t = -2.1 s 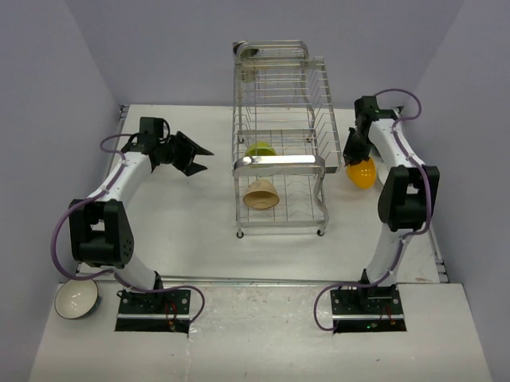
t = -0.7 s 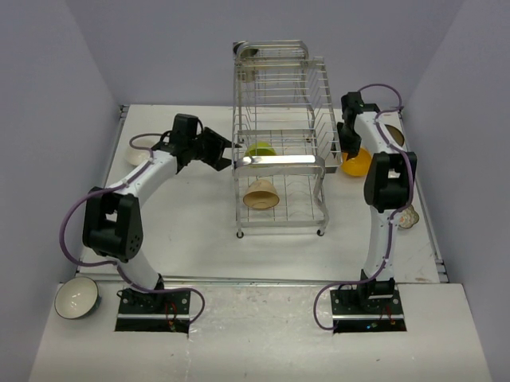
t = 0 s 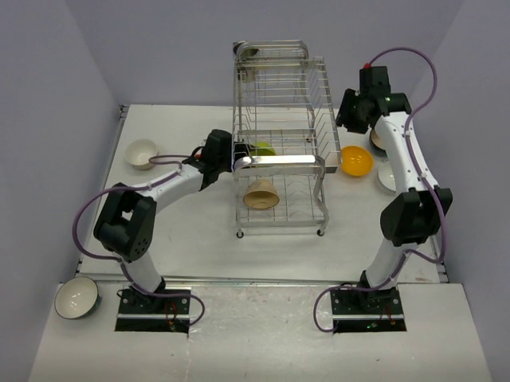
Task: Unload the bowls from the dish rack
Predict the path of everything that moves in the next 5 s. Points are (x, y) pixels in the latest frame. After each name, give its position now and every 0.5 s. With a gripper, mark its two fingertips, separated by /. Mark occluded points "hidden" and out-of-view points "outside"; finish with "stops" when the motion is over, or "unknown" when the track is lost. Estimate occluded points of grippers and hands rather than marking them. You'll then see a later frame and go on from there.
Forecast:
lime green bowl: (261, 154) (261, 154) (261, 154) (262, 151) (265, 146) (232, 131) (179, 166) (144, 193) (133, 203) (133, 202) (137, 198)
robot's left gripper: (256, 162)/(257, 148) (255, 151)/(254, 138) (261, 145)/(261, 141) (263, 142)/(263, 140) (263, 132)/(263, 131) (232, 118)/(232, 117) (185, 148)/(185, 147) (155, 188)/(156, 187) (145, 194)/(146, 193) (146, 193)/(146, 192) (145, 183)/(152, 174)
robot's right gripper: (336, 125)/(348, 129) (335, 132)/(347, 137) (335, 155)/(346, 159) (332, 163)/(342, 167) (331, 167)/(340, 172) (329, 187)/(336, 192) (328, 173)/(336, 179) (321, 158)/(328, 164) (315, 168)/(320, 174) (310, 169)/(315, 176) (310, 171)/(315, 177)

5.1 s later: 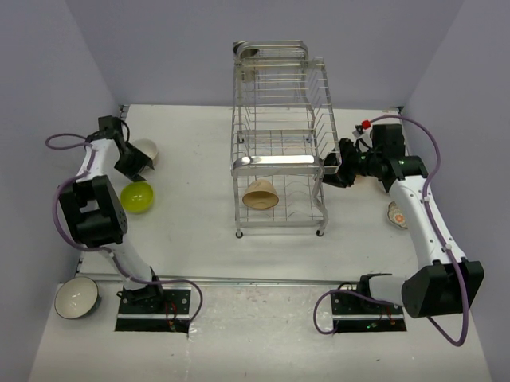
robot's left gripper: (145, 179)/(153, 169) (183, 146)/(188, 134) (218, 177)/(221, 162) (247, 182)/(250, 166) (248, 189)/(252, 174) (252, 197)/(257, 183) (254, 196)/(259, 181) (261, 197)/(265, 187) (252, 196)/(255, 186) (260, 192)/(261, 183) (264, 186)/(264, 183)
robot's right gripper: (311, 171)/(316, 177) (306, 168)/(311, 175) (290, 171)/(294, 178) (281, 171)/(286, 177) (279, 172)/(283, 178) (278, 173)/(282, 180) (277, 172)/(281, 178) (276, 171)/(280, 178) (271, 172)/(275, 178) (271, 177)/(275, 183) (272, 177)/(276, 182)

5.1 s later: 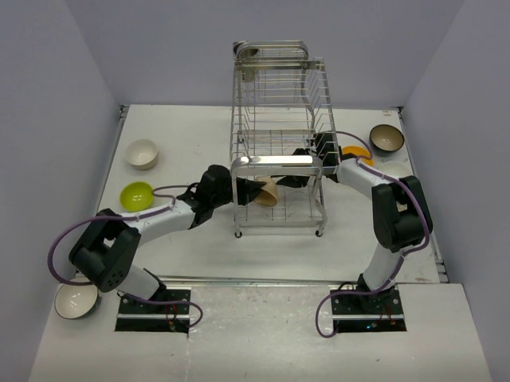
tan bowl: (264, 192) (264, 192) (262, 191) (261, 190) (258, 188) (250, 180) (232, 164) (208, 145) (180, 153) (166, 155) (161, 167)
robot's left gripper: (264, 186)/(264, 183) (262, 186)/(262, 184) (261, 187)/(261, 185) (256, 178)/(256, 177) (256, 177)/(256, 176) (247, 168)/(247, 167) (229, 153)/(228, 152) (209, 133)/(209, 132) (188, 137)/(189, 136) (178, 139)/(178, 139) (171, 156)/(172, 156)
robot's right gripper: (272, 177)/(276, 183) (273, 179)/(277, 185) (273, 176)/(277, 182) (276, 174)/(280, 180) (280, 175)/(285, 181) (283, 179)/(287, 184) (287, 180)/(292, 186) (296, 177)/(301, 183) (299, 179)/(304, 185) (301, 181)/(306, 186) (301, 183)/(306, 188)

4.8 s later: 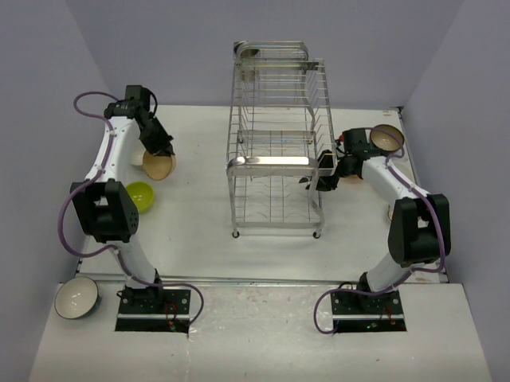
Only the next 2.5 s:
tan bowl: (159, 164) (164, 170) (166, 177) (168, 178) stops
robot's left gripper: (173, 154)/(173, 154) (180, 163)/(180, 163) (180, 172)/(180, 172) (183, 173)/(184, 173) (183, 172)/(188, 170) (183, 163)/(206, 152)
robot's right gripper: (301, 182)/(306, 187) (302, 185)/(307, 190) (304, 188)/(309, 193) (310, 186)/(316, 191) (321, 188)/(330, 192) (327, 193)/(352, 202)

